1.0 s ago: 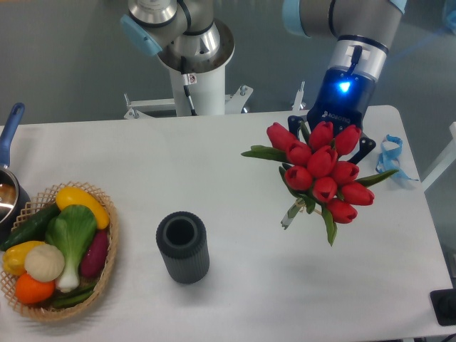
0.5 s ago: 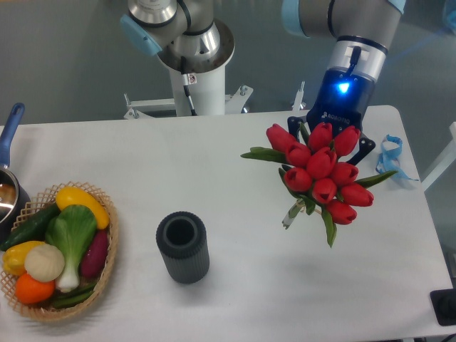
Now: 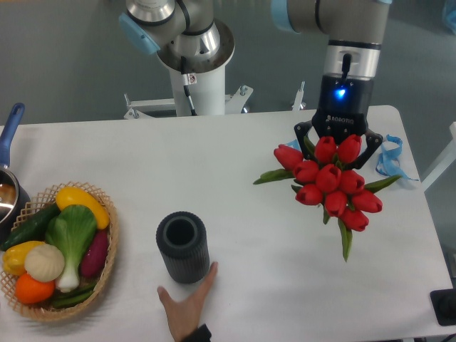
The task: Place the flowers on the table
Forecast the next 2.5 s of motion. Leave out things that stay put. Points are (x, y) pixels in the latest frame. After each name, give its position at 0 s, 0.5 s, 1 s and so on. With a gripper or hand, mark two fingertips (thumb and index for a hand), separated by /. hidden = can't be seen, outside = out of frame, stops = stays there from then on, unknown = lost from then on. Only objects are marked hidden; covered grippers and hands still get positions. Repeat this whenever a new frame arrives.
red tulip bouquet: (329, 185) (319, 211) (320, 234) (312, 254) (308, 264) (305, 271)
dark gray ribbed vase: (182, 247) (167, 229) (159, 228) stops
black robot gripper: (328, 177)/(341, 178) (321, 191)/(334, 192) (325, 209)/(338, 212) (320, 232)/(332, 237) (312, 237)/(338, 248) (304, 235)/(347, 255)
human hand: (160, 289)/(214, 264) (152, 255)/(195, 239) outside outside outside outside

